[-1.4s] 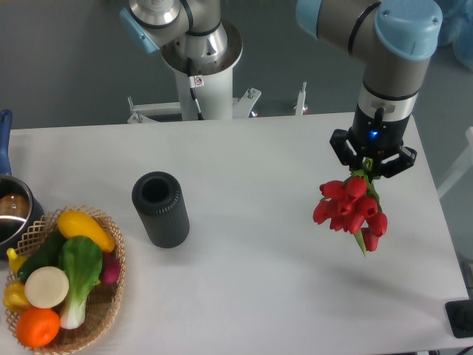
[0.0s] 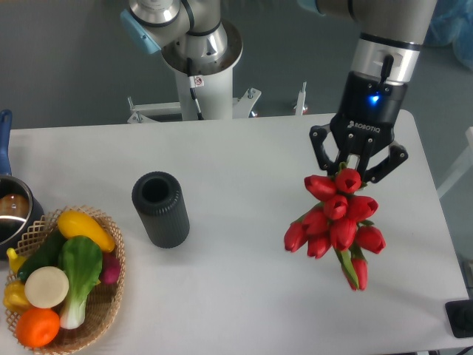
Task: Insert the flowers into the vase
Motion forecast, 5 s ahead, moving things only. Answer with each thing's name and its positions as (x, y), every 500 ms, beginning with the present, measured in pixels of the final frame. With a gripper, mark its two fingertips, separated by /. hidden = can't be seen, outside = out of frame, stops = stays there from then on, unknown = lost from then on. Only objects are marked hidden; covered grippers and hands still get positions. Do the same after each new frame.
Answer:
red tulip bouquet: (337, 224) (275, 243) (208, 238) (157, 189) (138, 125) (130, 114) (131, 120) (139, 138) (140, 152) (134, 160) (133, 165)
gripper: (339, 198)/(339, 198) (298, 232)/(298, 232) (211, 236)/(211, 236) (169, 201)/(169, 201) (150, 129)/(150, 129) (135, 118)/(133, 116) (140, 132)/(139, 131) (148, 148)/(146, 146) (151, 158)/(148, 154) (143, 172)/(140, 167) (142, 173)/(138, 168)

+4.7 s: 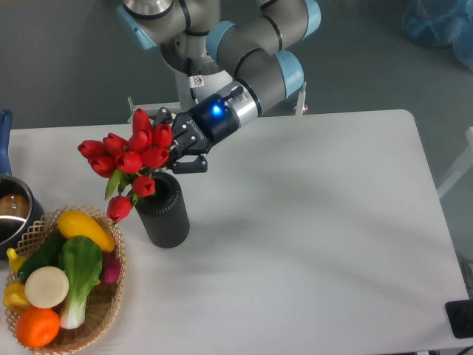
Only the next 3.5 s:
red tulip bouquet: (132, 163) (136, 168) (145, 176) (152, 177) (157, 175) (149, 177) stops
gripper: (141, 172)/(138, 167) (143, 176)/(140, 171) (156, 184)/(151, 178) (167, 188)/(155, 174) (184, 193)/(154, 159) (197, 184)/(164, 151) (242, 155)/(203, 133) (309, 134)/(264, 124)

